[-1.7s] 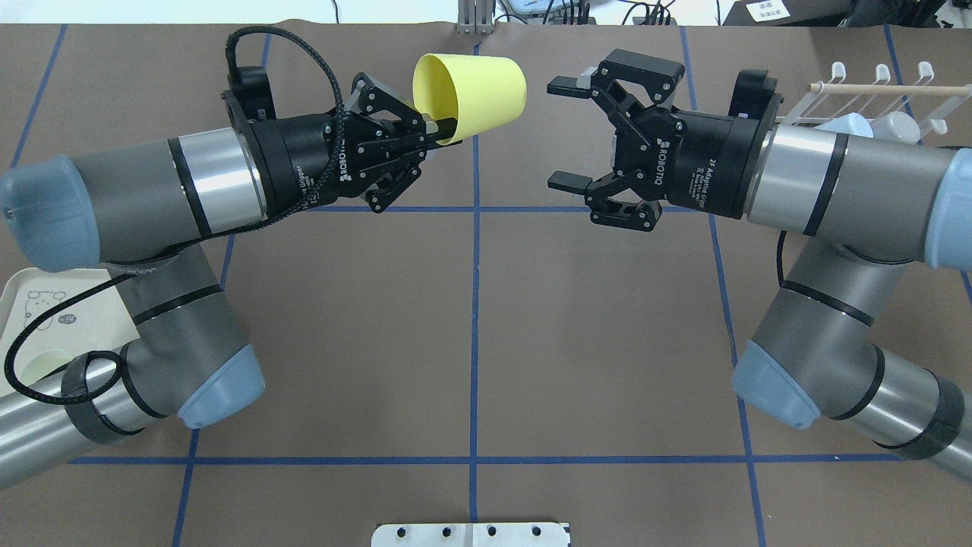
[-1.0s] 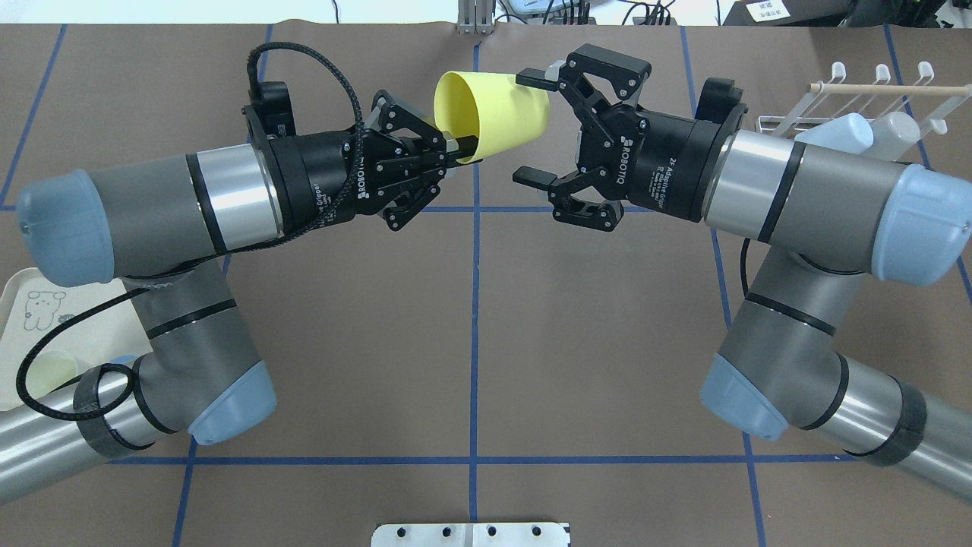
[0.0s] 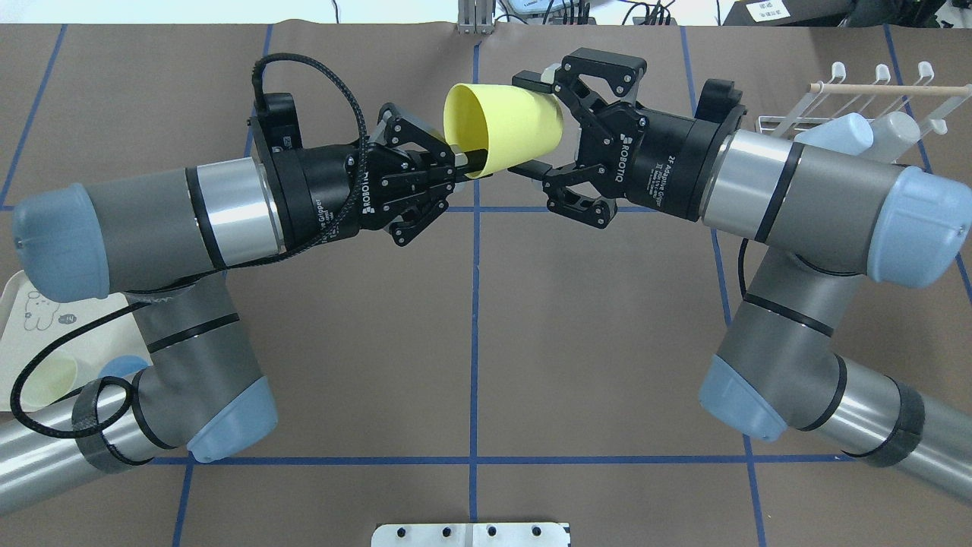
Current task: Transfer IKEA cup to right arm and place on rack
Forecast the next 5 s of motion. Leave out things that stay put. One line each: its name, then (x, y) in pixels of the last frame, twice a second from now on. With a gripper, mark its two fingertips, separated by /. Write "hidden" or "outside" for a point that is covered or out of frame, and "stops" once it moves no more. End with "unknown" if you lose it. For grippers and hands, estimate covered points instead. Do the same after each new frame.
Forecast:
yellow cup: (503, 128) (501, 132) (513, 134) (635, 116) (764, 96) (900, 73) (948, 88) (957, 103) (959, 111) (960, 115) (953, 125)
robot's left gripper: (485, 162)/(486, 159) (473, 183)/(477, 131) (375, 175)/(376, 101) (276, 193)/(293, 151) (253, 203)/(275, 167) (253, 207)/(275, 172) stops
robot's right gripper: (518, 80)/(514, 162) (511, 90)/(508, 154) (522, 88)/(525, 144) (601, 91)/(621, 125) (760, 59)/(792, 78) (899, 38)/(939, 51) (951, 51)/outside (960, 68)/outside (963, 78)/outside (960, 85)/outside (960, 97)/outside

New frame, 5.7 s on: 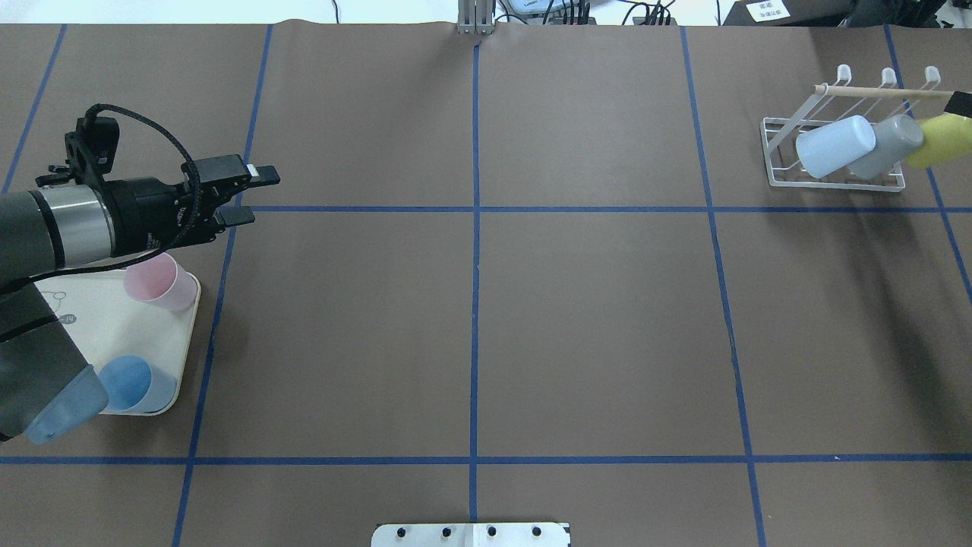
cream white cup: hidden hidden hidden (58, 380) (58, 380) (57, 380) (52, 383) (46, 386) (69, 301) (96, 201) (229, 133)
robot's left gripper: (253, 212)/(276, 177) (251, 211)/(273, 176) (157, 206)/(193, 191) (21, 243)/(70, 241) outside/(19, 324) outside/(30, 362) (4, 383)/(51, 380) (26, 396)/(35, 396) outside (94, 180)/(95, 178) (296, 148)/(296, 146)
robot's right gripper: (955, 102)/outside (938, 102)/outside (895, 79)/(954, 92) (842, 85)/(894, 100) (812, 104)/(863, 116) (796, 124)/(847, 135) (797, 129)/(848, 140) (798, 130)/(849, 141) (781, 134)/(829, 146) (704, 160)/(743, 181) (604, 164)/(633, 206)

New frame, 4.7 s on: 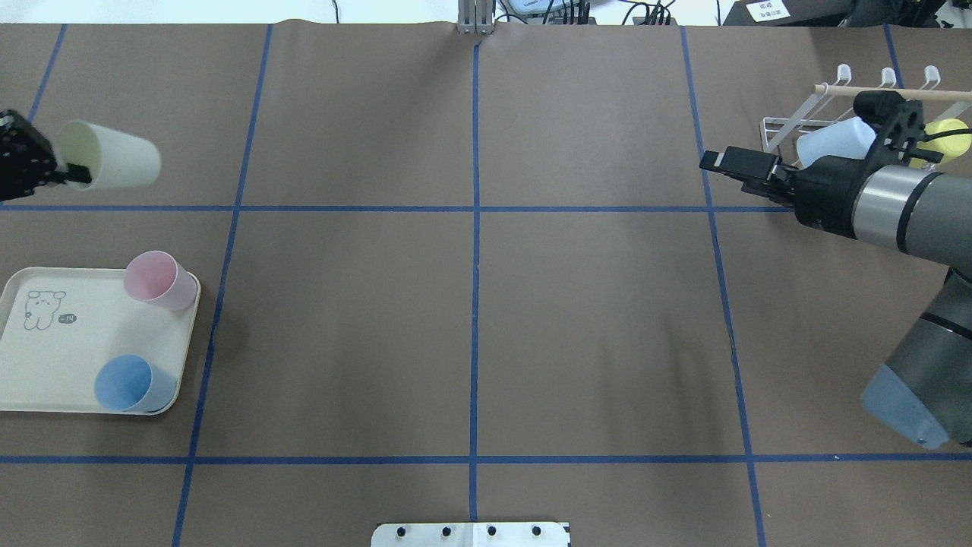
cream white cup: (108, 156) (308, 116) (401, 91) (434, 112) (461, 132) (468, 150) (475, 163) (478, 160) (481, 155) (514, 123) (577, 74)
robot's left gripper: (181, 155)/(182, 154) (348, 137)/(348, 135) (394, 127)/(393, 125) (439, 155)/(439, 153) (450, 172)/(450, 169) (458, 193)/(458, 190) (464, 198)/(463, 196) (467, 196)/(467, 193) (467, 198)/(467, 190) (429, 163)/(414, 92) (366, 142)/(369, 78)
robot's right gripper: (658, 165)/(692, 194) (567, 154)/(591, 209) (524, 131)/(537, 206) (504, 118)/(513, 198) (495, 110)/(503, 192) (494, 109)/(500, 190) (492, 112)/(498, 187) (491, 114)/(497, 188) (488, 119)/(493, 180) (524, 72)/(531, 130) (611, 22)/(636, 59)

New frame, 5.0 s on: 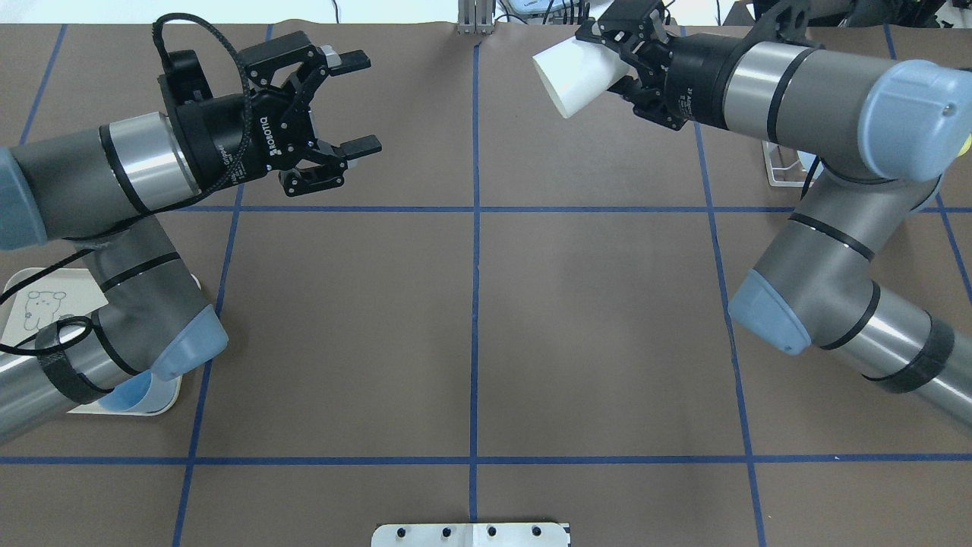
cream white cup: (579, 73) (730, 16) (794, 3) (850, 48) (861, 65) (850, 76) (839, 88) (829, 97) stops
robot's left gripper: (365, 142)/(369, 79) (298, 136)/(331, 100) (229, 134)/(278, 116) (213, 140)/(264, 125) (211, 140)/(263, 125) (207, 143)/(259, 129) (155, 162)/(211, 160) (91, 198)/(150, 203) (82, 209)/(141, 215) (81, 210)/(140, 215) (35, 210)/(97, 217)
robot's right gripper: (613, 21)/(638, 58) outside outside (845, 23)/(887, 31) (852, 40)/(893, 48) (842, 48)/(884, 56) (827, 51)/(886, 60) (820, 44)/(878, 53) (823, 43)/(881, 53) (824, 43)/(881, 53) (805, 43)/(861, 53)

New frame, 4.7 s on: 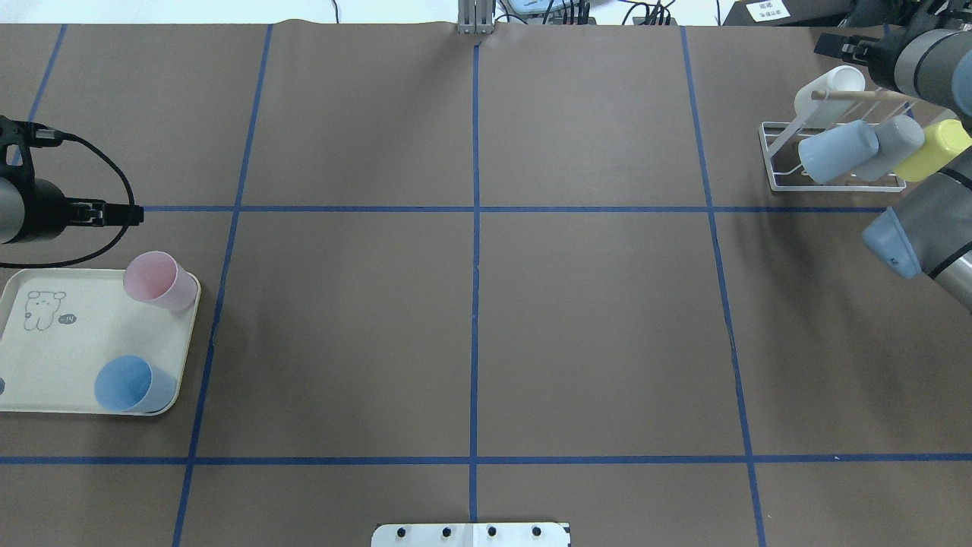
pink cup: (161, 281) (161, 281) (161, 281) (161, 281) (161, 281) (162, 281) (176, 266) (235, 217) (334, 162) (426, 109) (474, 92)
robot's left gripper: (72, 210)/(132, 216) (30, 225)/(91, 230) (56, 251)/(113, 247) (89, 251)/(145, 245) (111, 275)/(161, 271) (124, 283)/(157, 280) (149, 273)/(151, 272) (214, 213)/(216, 212) (325, 171)/(327, 169) (428, 128)/(429, 126) (460, 120)/(461, 118)
robot's right gripper: (821, 42)/(878, 51) (792, 48)/(846, 57) (785, 33)/(842, 45) (790, 39)/(852, 51) (776, 53)/(838, 64) (765, 61)/(827, 72) (749, 68)/(810, 82) (718, 86)/(777, 104) (651, 123)/(705, 155) (603, 121)/(641, 178) (590, 94)/(609, 172)

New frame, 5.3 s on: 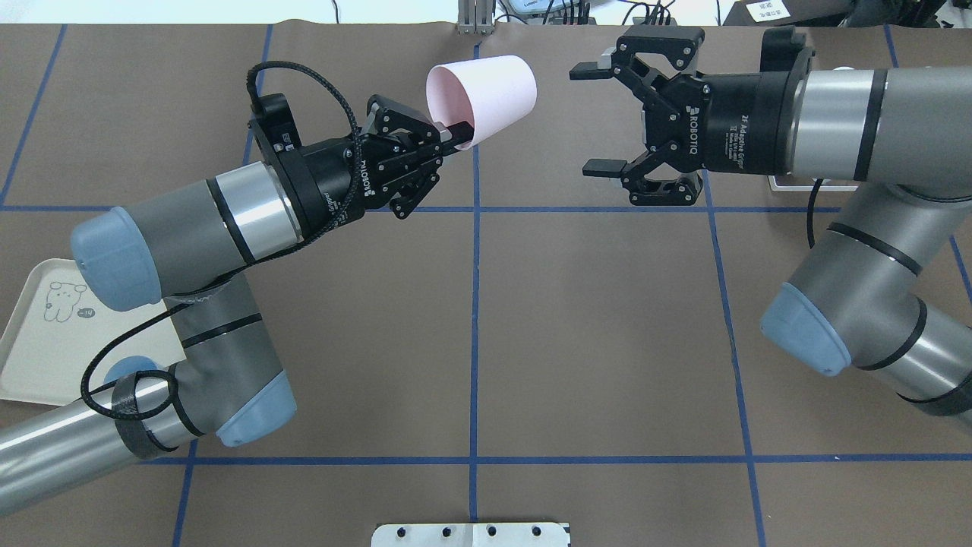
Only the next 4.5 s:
pink cup: (481, 99) (500, 128) (513, 146) (519, 149) (525, 151) (528, 153) (527, 149) (610, 105) (745, 66) (790, 47)
robot's left gripper: (468, 132)/(468, 130) (488, 164)/(488, 162) (499, 177)/(499, 175) (508, 179)/(508, 177) (511, 184)/(511, 181) (512, 185)/(512, 182) (504, 207)/(501, 156) (464, 188)/(460, 122) (432, 185)/(433, 129) (418, 186)/(426, 137)
robot's right gripper: (574, 78)/(586, 164) (558, 80)/(570, 168) (550, 92)/(563, 178) (539, 98)/(553, 184) (535, 100)/(549, 185) (529, 110)/(540, 178) (530, 104)/(539, 168) (609, 65)/(618, 120) (746, 27)/(772, 56) outside

